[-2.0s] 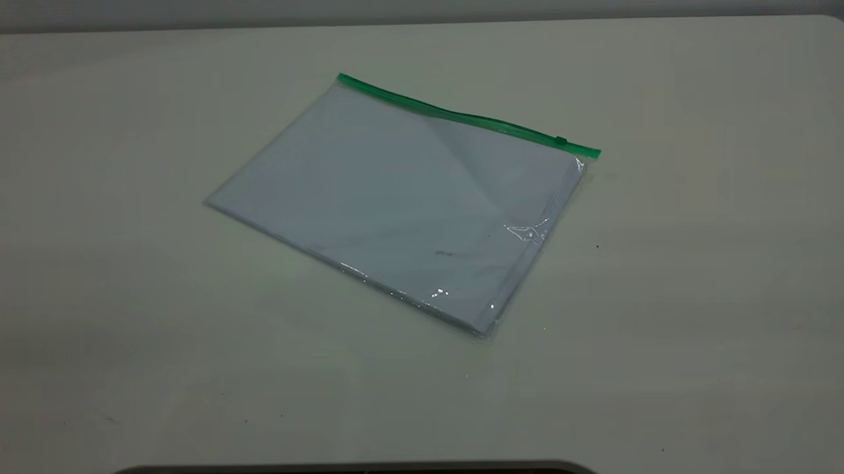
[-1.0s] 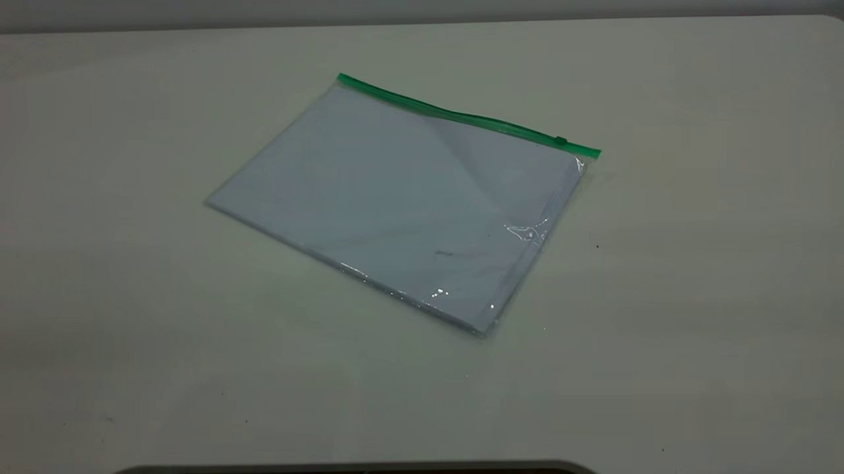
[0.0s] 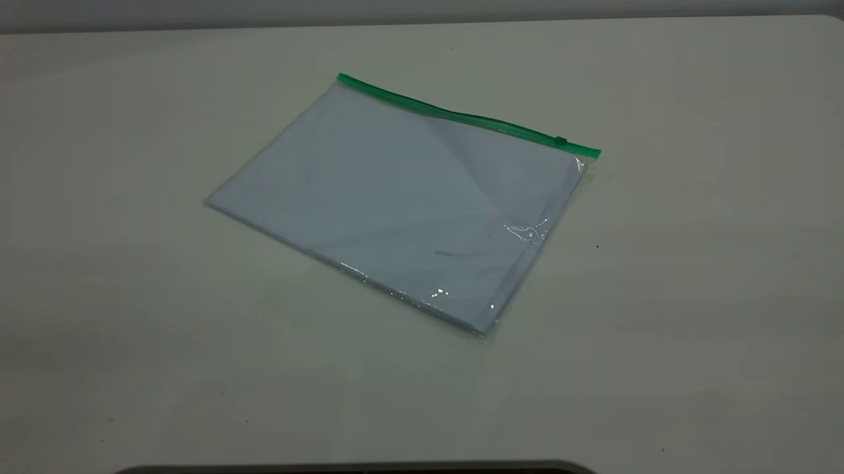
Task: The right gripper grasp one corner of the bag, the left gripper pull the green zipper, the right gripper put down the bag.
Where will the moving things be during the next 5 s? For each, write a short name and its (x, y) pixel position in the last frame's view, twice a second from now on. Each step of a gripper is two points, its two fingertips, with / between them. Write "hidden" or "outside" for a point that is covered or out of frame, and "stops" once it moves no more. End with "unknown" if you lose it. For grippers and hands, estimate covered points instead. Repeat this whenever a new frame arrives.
robot's right gripper: outside outside outside outside outside (732, 29)/(782, 38) (586, 152)/(624, 146) (540, 140)/(576, 140) (577, 147)/(610, 157) (564, 164)/(594, 174) (568, 171)/(598, 181)

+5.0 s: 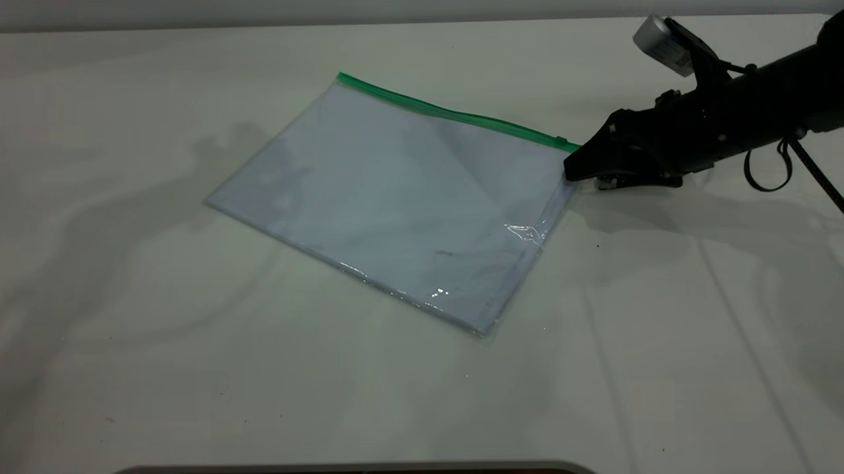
clear plastic bag with green zipper: (407, 198) (407, 198) (406, 195) (415, 185) (424, 175) (428, 169) (414, 175) (402, 169) (394, 171) (377, 183) (373, 182)
robot's left gripper: outside outside outside outside outside outside (424, 10)/(419, 59) (450, 27)/(443, 78) (460, 28)/(454, 77) (469, 30)/(464, 78) (473, 38)/(470, 72)
robot's right gripper: (568, 171)/(598, 181) (552, 165)/(578, 177) (538, 173)/(559, 180) (546, 175)/(548, 176) (555, 113)/(557, 113) (544, 123)/(546, 122) (525, 129)/(527, 127) (511, 100)/(512, 98) (504, 105)/(505, 103) (484, 113)/(485, 111) (481, 112)/(482, 110)

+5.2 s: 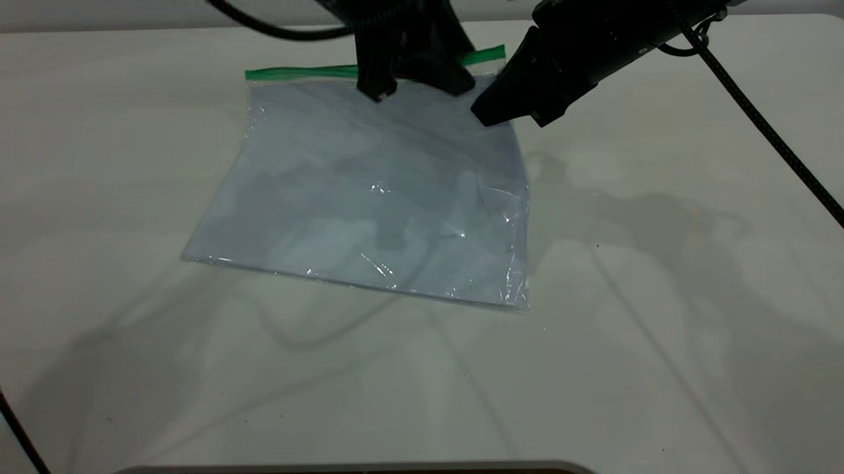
clear plastic bag with green zipper: (372, 182) (368, 176) (379, 168) (398, 159) (402, 158) (400, 158) (397, 159) (394, 160) (401, 161) (420, 161) (434, 166)
robot's left gripper: (472, 59)/(469, 86) (473, 62)/(472, 67) (464, 50)/(463, 54) (449, 38)/(449, 42) (438, 33)/(438, 37) (416, 42)/(416, 46) (361, 51)/(361, 56) (315, 69)/(315, 73) (258, 85)/(258, 90) (209, 101)/(208, 107) (207, 95)/(203, 114)
robot's right gripper: (480, 111)/(481, 109) (481, 101)/(482, 99) (489, 81)/(490, 79) (496, 56)/(497, 55) (496, 47)/(497, 46) (495, 46)/(496, 45) (501, 41)/(502, 40) (503, 40)/(505, 40) (505, 41)/(506, 40) (511, 41)/(512, 40) (523, 41)/(525, 40)

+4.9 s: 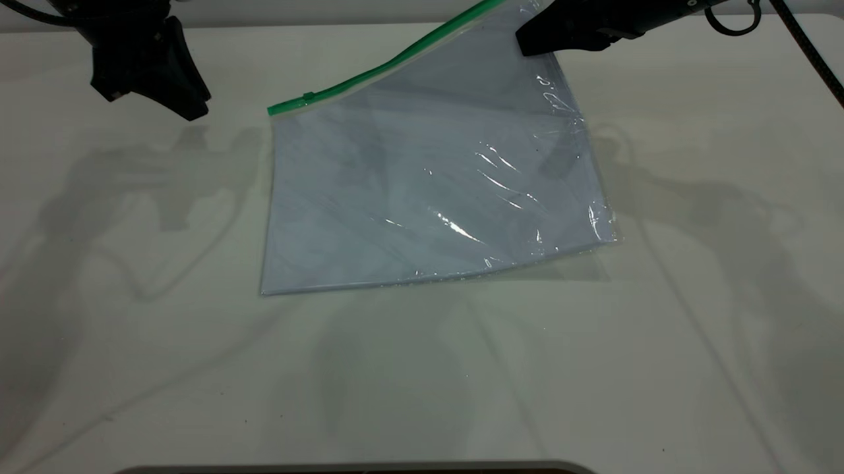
clear plastic bag with green zipper: (434, 161) (434, 184) (434, 190) stops
robot's left gripper: (203, 99)/(200, 113) (236, 44)/(249, 66) outside outside stops
robot's right gripper: (523, 41)/(525, 40) (526, 44)/(534, 41) (570, 35)/(613, 23) outside outside stops

